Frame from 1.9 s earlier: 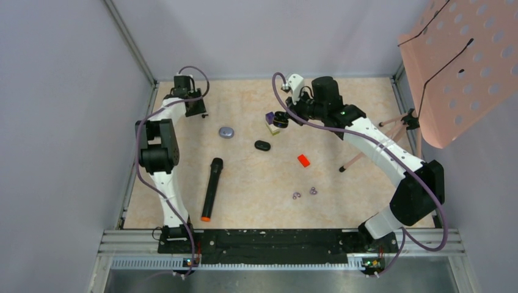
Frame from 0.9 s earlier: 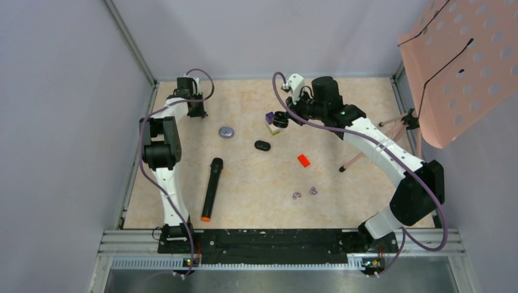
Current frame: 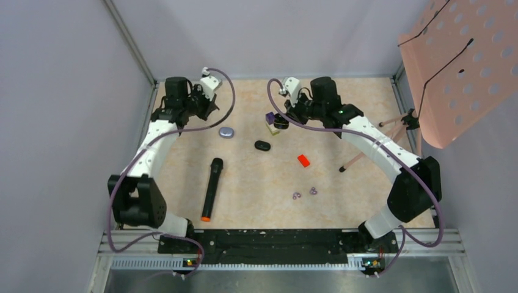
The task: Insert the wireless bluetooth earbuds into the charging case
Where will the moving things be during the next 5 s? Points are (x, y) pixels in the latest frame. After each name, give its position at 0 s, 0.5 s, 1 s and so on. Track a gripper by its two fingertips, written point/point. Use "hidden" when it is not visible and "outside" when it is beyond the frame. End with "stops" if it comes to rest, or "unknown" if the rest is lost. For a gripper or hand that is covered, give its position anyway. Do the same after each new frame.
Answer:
black charging case: (281, 121) (264, 118) (248, 117) (246, 112) (245, 107) (242, 109) stops
robot's left gripper: (213, 105)/(215, 107) (233, 115)/(234, 117) (245, 115)/(246, 117) (241, 109)/(241, 111) (241, 109)/(242, 111) (243, 107)/(244, 109) (247, 108)/(248, 109) (247, 107)/(247, 109) (246, 110)/(247, 112) (245, 108)/(246, 113) (243, 107)/(244, 114)
robot's right gripper: (286, 114)/(286, 113) (267, 112)/(268, 111) (250, 114)/(250, 112) (249, 105)/(250, 104) (252, 100)/(253, 99) (247, 101)/(248, 100) stops

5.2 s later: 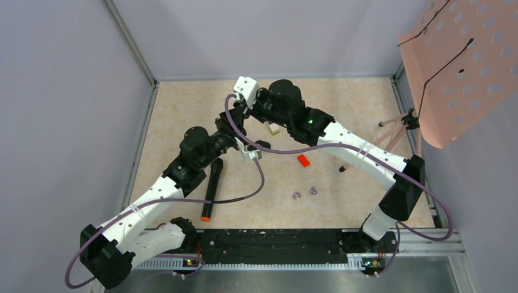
black charging case: (240, 111) (240, 111) (241, 110) (242, 111) (260, 108) (262, 108) (261, 108) (260, 108) (260, 109) (261, 115) (261, 117)
robot's left gripper: (243, 107)/(244, 112) (245, 110)/(245, 113) (243, 106)/(246, 118) (235, 103)/(242, 122) (229, 100)/(246, 122) (250, 110)/(258, 128) (259, 114)/(261, 119) (260, 110)/(263, 119) (261, 113)/(262, 116) (260, 117)/(261, 122) (261, 120)/(262, 125)
robot's right gripper: (245, 103)/(245, 102) (244, 104)/(245, 103) (244, 103)/(245, 102) (245, 103)/(246, 101) (269, 100)/(270, 98) (267, 101)/(268, 100) (265, 101)/(266, 100) (264, 102)/(265, 101) (265, 103)/(265, 101) (264, 121)/(268, 101) (257, 127)/(260, 109)

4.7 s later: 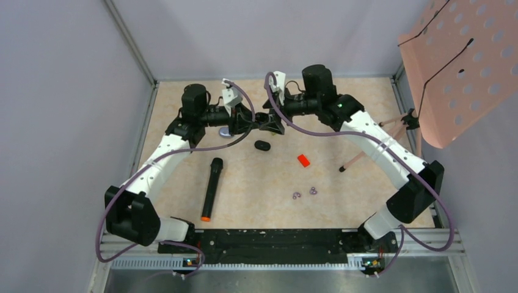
black charging case: (261, 118) (261, 116) (250, 125) (243, 150) stops
robot's left gripper: (261, 120)/(262, 124) (261, 114)/(262, 119) (249, 126)/(252, 128) (242, 157)/(245, 157) (237, 153)/(243, 153) (229, 141)/(237, 142) (212, 124)/(225, 123) (211, 131)/(229, 129) (219, 133)/(234, 131) (223, 132)/(235, 131) (230, 132)/(241, 130)
robot's right gripper: (259, 127)/(262, 108) (259, 130)/(261, 113) (280, 127)/(289, 109) (282, 122)/(293, 109) (289, 135)/(298, 125) (290, 134)/(300, 124) (284, 139)/(289, 130) (263, 139)/(268, 129) (267, 139)/(272, 129) stops

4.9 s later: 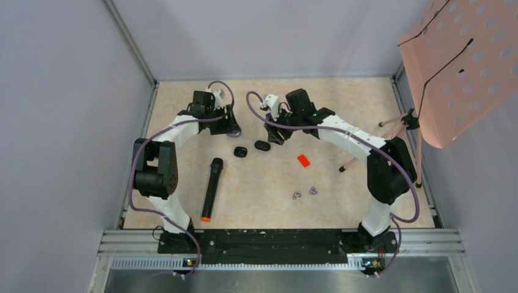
blue-grey charging case: (233, 132) (241, 149) (250, 167) (252, 173) (251, 173) (251, 171) (252, 154) (254, 130) (256, 127) (260, 127) (265, 127)
robot's left gripper: (229, 132)/(240, 130) (237, 148)/(248, 146) (245, 168)/(257, 167) (237, 161)/(256, 159) (205, 142)/(223, 135) (204, 144)/(220, 136) (227, 136)/(237, 131) (255, 126)/(259, 126) (260, 126)/(261, 125) (262, 128)/(263, 131) (267, 126)/(268, 131)
robot's right gripper: (269, 139)/(275, 129) (263, 143)/(269, 131) (275, 160)/(280, 149) (268, 165)/(274, 153) (249, 179)/(256, 163) (254, 177)/(257, 169) (259, 148)/(262, 139) (262, 135)/(264, 125) (263, 132)/(266, 123) (271, 120)/(275, 106) (269, 130)/(269, 127)

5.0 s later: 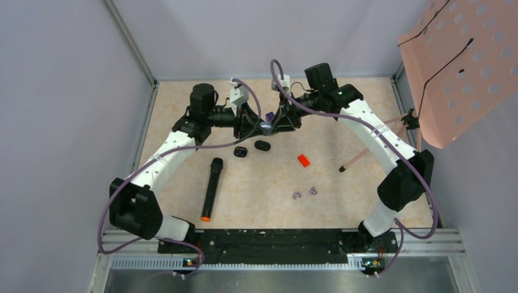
blue-grey charging case: (265, 127) (265, 127) (265, 127) (264, 126) (264, 125) (269, 133) (282, 141) (298, 143) (299, 141) (299, 145) (299, 150)
red block: (303, 160) (303, 160) (303, 160) (303, 160) (303, 160) (303, 160) (313, 163) (330, 169) stops
robot's left gripper: (267, 126)/(268, 131) (264, 128)/(267, 138) (267, 129)/(268, 134) (265, 130)/(267, 136) (265, 129)/(266, 133) (266, 127)/(267, 132) (268, 131)/(268, 131) (244, 135)/(248, 136) (235, 142)/(241, 142) (239, 143)/(247, 144) (241, 142)/(248, 144)
robot's right gripper: (269, 130)/(269, 127) (270, 130)/(270, 126) (270, 130)/(271, 126) (270, 129)/(271, 126) (270, 128)/(270, 125) (272, 123)/(274, 119) (275, 117)/(277, 113) (294, 139)/(299, 134) (300, 133)/(306, 127) (297, 135)/(301, 131) (299, 150)/(303, 147)

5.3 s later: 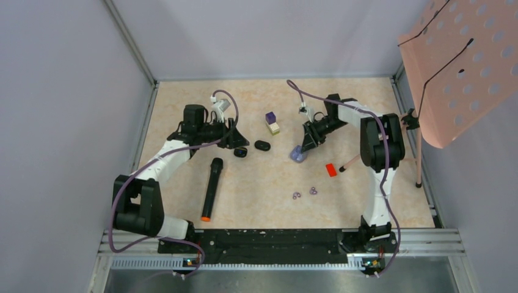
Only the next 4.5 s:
blue-grey charging case: (299, 154) (267, 196) (238, 235) (238, 236) (238, 236) (236, 235) (233, 235) (245, 157) (254, 122) (255, 119)
robot's left gripper: (242, 141)/(249, 143) (243, 141)/(250, 143) (236, 147)/(243, 148) (218, 152)/(226, 153) (205, 144)/(215, 143) (201, 143)/(211, 141) (202, 146)/(212, 144) (213, 135)/(222, 143) (242, 115)/(245, 129) (253, 114)/(254, 122)
robot's right gripper: (301, 152)/(303, 150) (301, 156)/(303, 155) (293, 159)/(294, 154) (265, 201)/(262, 192) (252, 232)/(244, 223) (246, 236)/(236, 229) (239, 234)/(236, 232) (251, 162)/(250, 158) (261, 125)/(260, 121) (262, 123)/(261, 119)

